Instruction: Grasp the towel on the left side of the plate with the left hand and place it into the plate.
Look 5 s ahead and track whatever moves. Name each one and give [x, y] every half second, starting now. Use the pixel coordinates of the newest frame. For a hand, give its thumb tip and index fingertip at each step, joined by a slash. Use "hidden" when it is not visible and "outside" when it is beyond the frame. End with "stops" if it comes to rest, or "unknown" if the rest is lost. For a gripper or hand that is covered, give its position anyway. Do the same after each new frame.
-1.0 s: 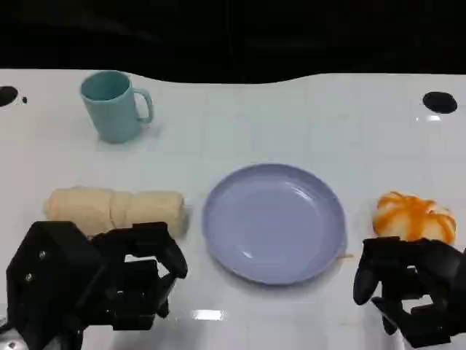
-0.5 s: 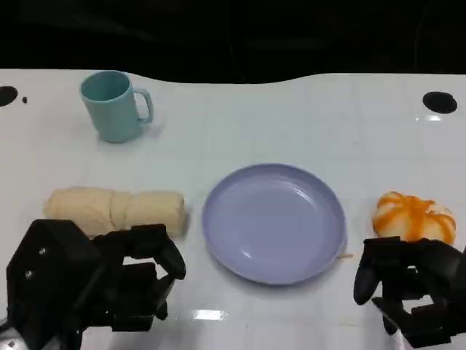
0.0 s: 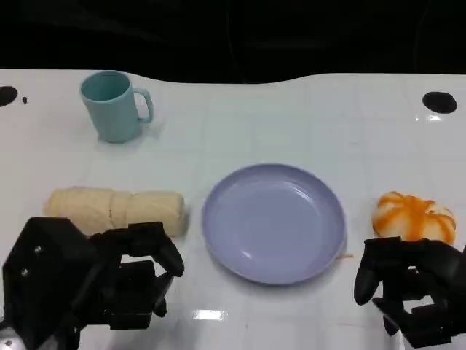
rolled beige towel: [115, 214] [115, 214] [115, 214] [115, 214] [115, 214] [119, 213] [118, 200] [178, 195] [237, 191] [253, 225] [248, 227]
left robot hand: [170, 274]/[179, 274] [171, 263]/[186, 218] [124, 244]/[156, 155] [116, 238]/[142, 158] [114, 235]/[136, 185] [114, 234]/[144, 192] [124, 224]/[137, 176] [177, 222]/[198, 173] [229, 220]/[259, 170] [232, 237]/[281, 195] [230, 236]/[283, 149]
right robot hand: [374, 299]/[360, 302] [370, 296]/[357, 298] [367, 292]/[354, 294] [367, 293]/[354, 295] [364, 296]/[351, 297] [363, 296]/[350, 297] [363, 296]/[350, 298] [365, 298]/[352, 300] [367, 300]/[354, 302] stops

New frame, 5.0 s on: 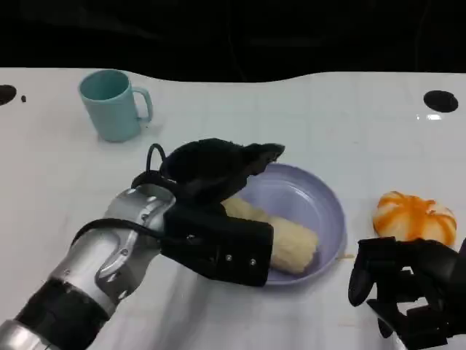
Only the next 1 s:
left robot hand: [230, 236]/[283, 149] [220, 252]/[247, 169] [190, 257]/[209, 223]

